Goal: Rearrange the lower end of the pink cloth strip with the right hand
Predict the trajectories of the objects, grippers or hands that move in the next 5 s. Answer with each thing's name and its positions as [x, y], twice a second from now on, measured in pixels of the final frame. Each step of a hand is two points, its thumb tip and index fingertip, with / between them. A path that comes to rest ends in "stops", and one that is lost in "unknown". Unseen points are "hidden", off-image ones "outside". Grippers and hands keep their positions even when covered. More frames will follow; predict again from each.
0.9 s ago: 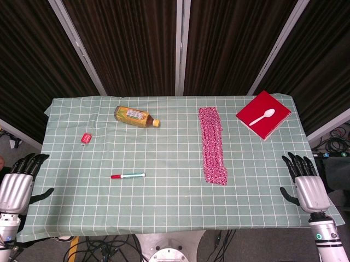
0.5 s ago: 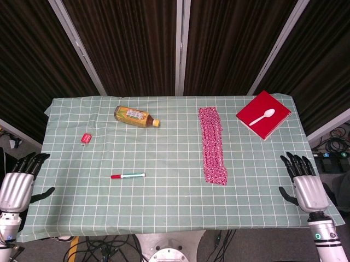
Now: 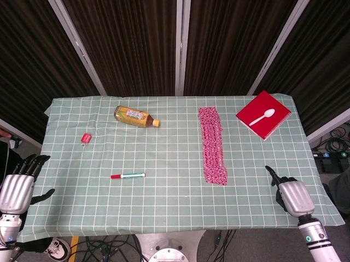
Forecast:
small pink patterned piece: [216, 178] [216, 178] [216, 178] [216, 178] [224, 178] [238, 181] [244, 183] [245, 183] [250, 184] [256, 187] [256, 187]
small pink patterned piece: [215, 176] [215, 176] [215, 176] [215, 176] [219, 177] [225, 178] stops
left robot hand: [54, 189]/[50, 156] [51, 190]/[46, 157] [47, 190]/[41, 156] [46, 189]/[39, 156] [47, 190]/[40, 156] [48, 190]/[43, 156] [50, 190]/[45, 157] [50, 190]/[45, 157] [49, 190]/[44, 157] [51, 190]/[46, 157] [48, 190]/[43, 157]
right robot hand: [277, 198]/[266, 166] [254, 206]/[240, 178] [238, 202]/[224, 178] [230, 198]/[217, 176] [237, 201]/[224, 179] [251, 205]/[240, 182] [262, 208]/[252, 184] [255, 204]/[243, 181] [257, 206]/[246, 182] [261, 206]/[249, 181] [244, 199]/[232, 175]
human hand: [7, 136]/[11, 136] [4, 168]/[9, 165] [3, 165]/[7, 163] [6, 153]/[11, 147] [5, 165]/[9, 161] [1, 174]/[4, 173] [2, 166]/[7, 169] [4, 153]/[9, 157] [2, 166]/[8, 166] [1, 179]/[4, 175] [0, 165]/[2, 166]

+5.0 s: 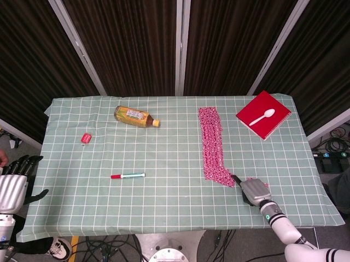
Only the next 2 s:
small pink patterned piece: [225, 179] [215, 181] [203, 184] [189, 189] [182, 191]
left robot hand: [48, 190]/[43, 157] [46, 190]/[40, 157] [44, 190]/[37, 156] [40, 190]/[32, 156] [38, 189]/[30, 156]
right robot hand: [244, 199]/[232, 175] [234, 202]/[221, 179] [223, 204]/[208, 182] [210, 207]/[194, 186] [203, 207]/[186, 187]
human hand: [0, 165]/[2, 166] [2, 165]/[7, 164] [4, 164]/[9, 163] outside outside

